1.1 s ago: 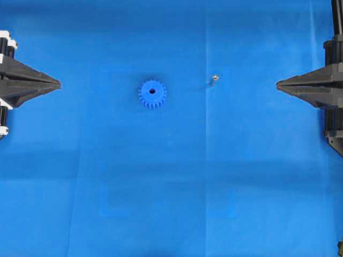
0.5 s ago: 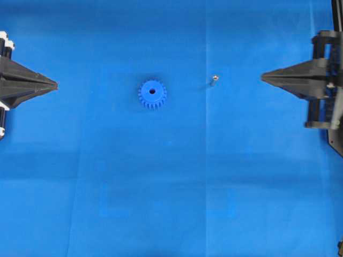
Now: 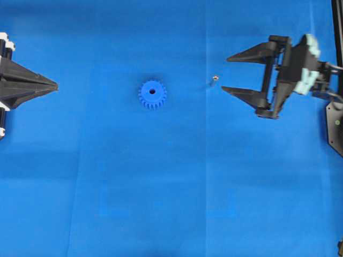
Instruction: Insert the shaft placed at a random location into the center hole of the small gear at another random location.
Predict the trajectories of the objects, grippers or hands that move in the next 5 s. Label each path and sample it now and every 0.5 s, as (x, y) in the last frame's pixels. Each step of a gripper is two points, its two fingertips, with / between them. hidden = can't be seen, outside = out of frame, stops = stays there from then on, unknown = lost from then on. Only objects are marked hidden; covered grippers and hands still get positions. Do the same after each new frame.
small metal shaft: (214, 80) (214, 80) (214, 80) (215, 79) (217, 78) (220, 74) (197, 82) (165, 88) (152, 92) (151, 93) (150, 90)
robot's right gripper: (223, 89)/(229, 61) (211, 88)/(220, 65) (212, 86)/(218, 69) (214, 80)/(215, 78) (217, 76)/(218, 73) (220, 76)/(221, 73) (195, 83)/(196, 80) (156, 91)/(157, 88) (147, 93)/(147, 89) (147, 97)/(148, 94) (147, 97)/(148, 94)

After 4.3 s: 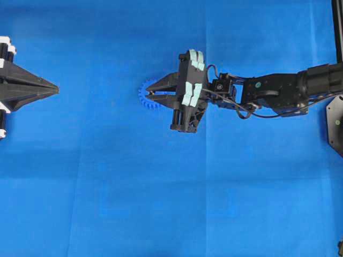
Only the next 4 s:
small metal shaft: (152, 94) (151, 91) (150, 87) (148, 84) (151, 87) (152, 88) (153, 89) stops
robot's right gripper: (148, 96)/(149, 93) (147, 97)/(148, 93) (146, 90)/(146, 87) (146, 84)/(146, 81) (148, 88)/(149, 85) (148, 88)/(149, 85) (150, 90)/(151, 87) stops

